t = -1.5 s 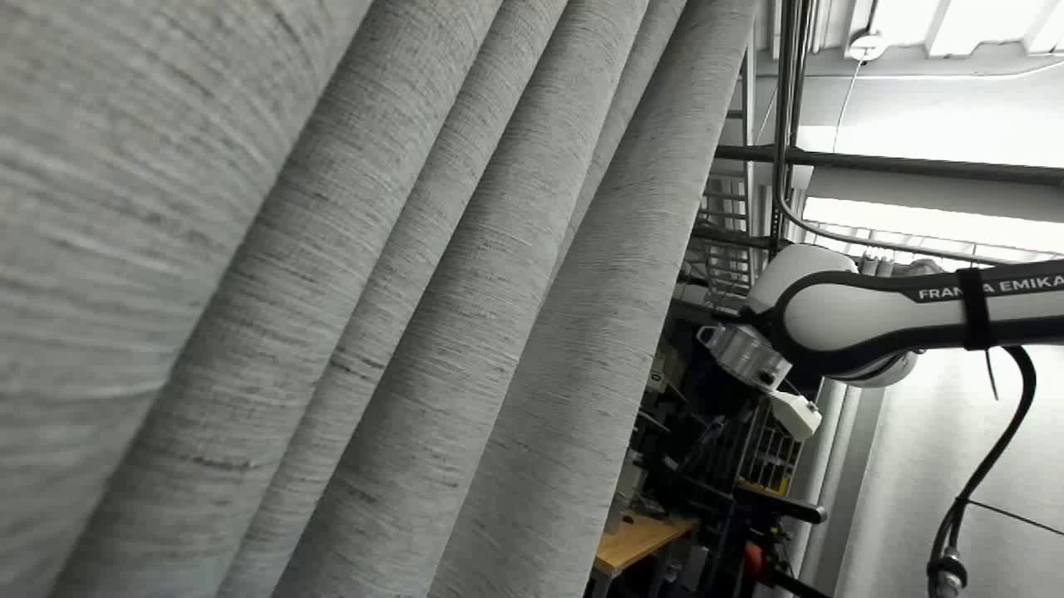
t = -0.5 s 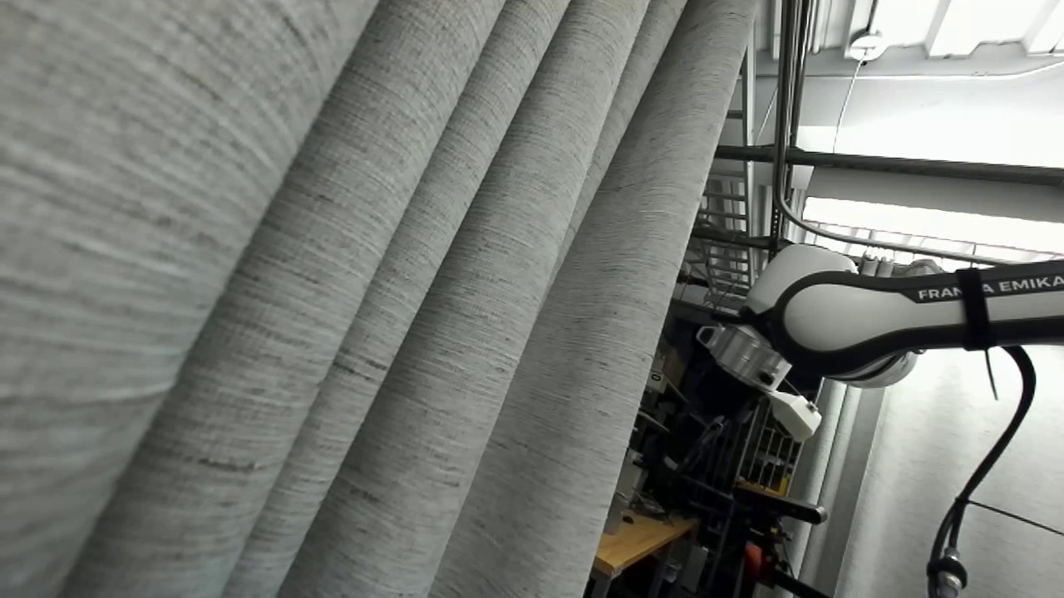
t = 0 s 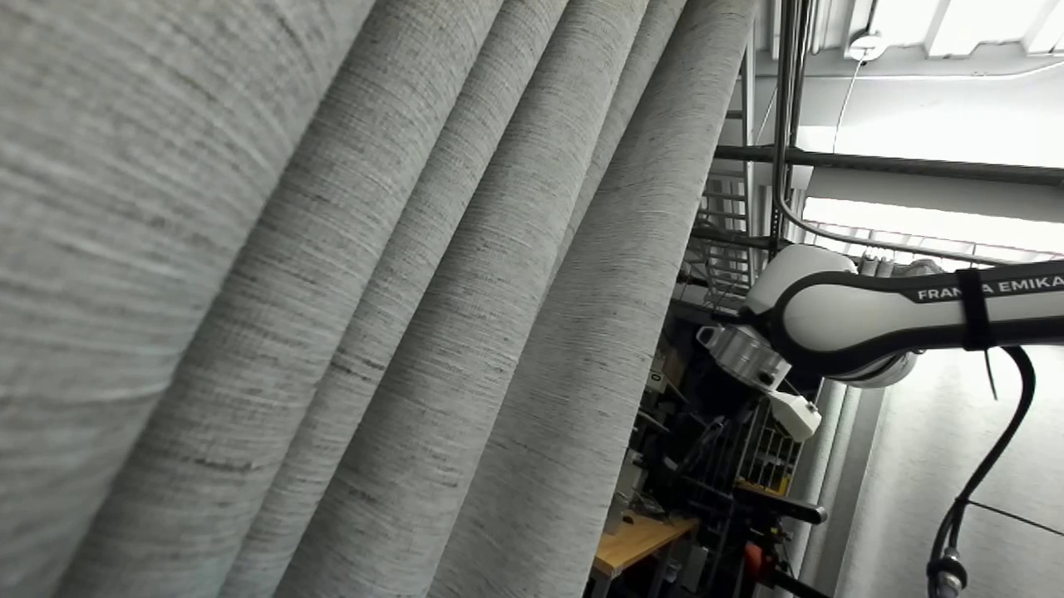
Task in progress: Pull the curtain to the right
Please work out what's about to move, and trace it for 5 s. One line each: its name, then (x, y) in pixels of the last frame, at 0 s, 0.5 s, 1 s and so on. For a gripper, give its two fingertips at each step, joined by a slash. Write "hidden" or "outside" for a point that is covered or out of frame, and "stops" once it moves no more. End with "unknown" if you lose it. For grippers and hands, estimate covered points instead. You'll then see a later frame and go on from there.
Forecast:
gripper: (684, 467)/(664, 481) (684, 467)/(664, 481) (684, 467)/(664, 481) (684, 467)/(664, 481) (639, 426)/(621, 437) (620, 433)/(605, 436) (607, 432)/(592, 437) (565, 428)/(551, 432) (563, 441)/(553, 443) (584, 455)/(583, 460) (556, 410)/(540, 411)

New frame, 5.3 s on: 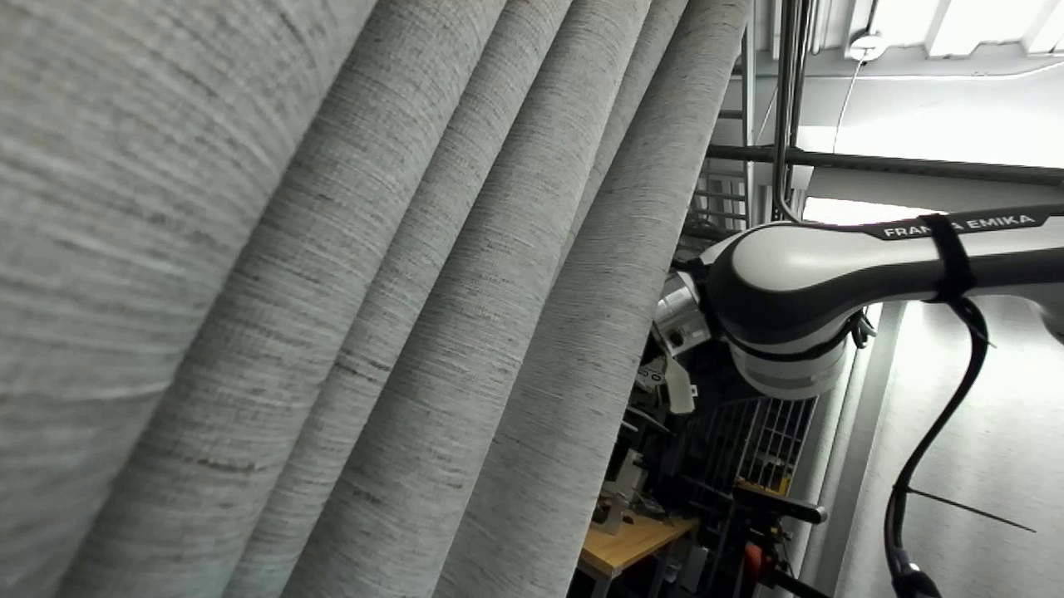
grey curtain: (332, 286) (324, 284) (324, 284) (327, 284) (334, 285) (383, 291) (410, 297) (396, 297) (374, 292) stops
gripper: (535, 387)/(511, 387) (538, 333)/(510, 329) (536, 310)/(517, 306) (535, 314)/(534, 314) (617, 350)/(616, 350) (738, 381)/(737, 381) (809, 401)/(808, 401) (762, 401)/(761, 401) (689, 393)/(689, 393) (726, 406)/(725, 406) (736, 415)/(735, 415)

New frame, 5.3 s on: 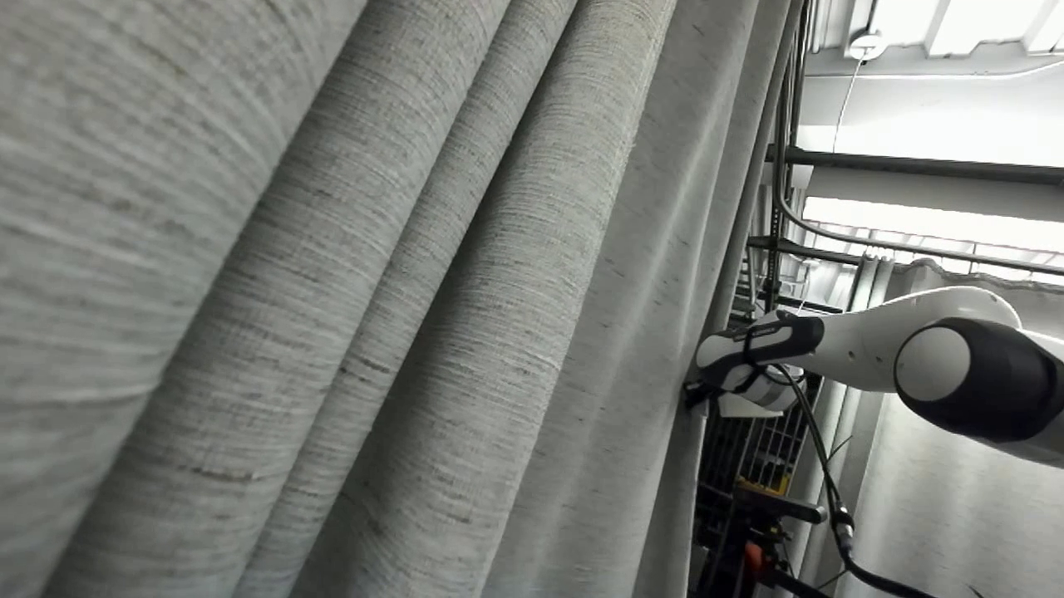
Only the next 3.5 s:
grey curtain: (366, 291) (352, 287) (348, 282) (349, 284) (344, 283) (328, 279) (343, 282) (347, 284)
gripper: (689, 407)/(689, 407) (654, 400)/(653, 400) (662, 450)/(648, 448) (672, 456)/(644, 453) (635, 436)/(608, 431) (591, 423)/(565, 418) (591, 427)/(564, 423) (599, 423)/(573, 421)

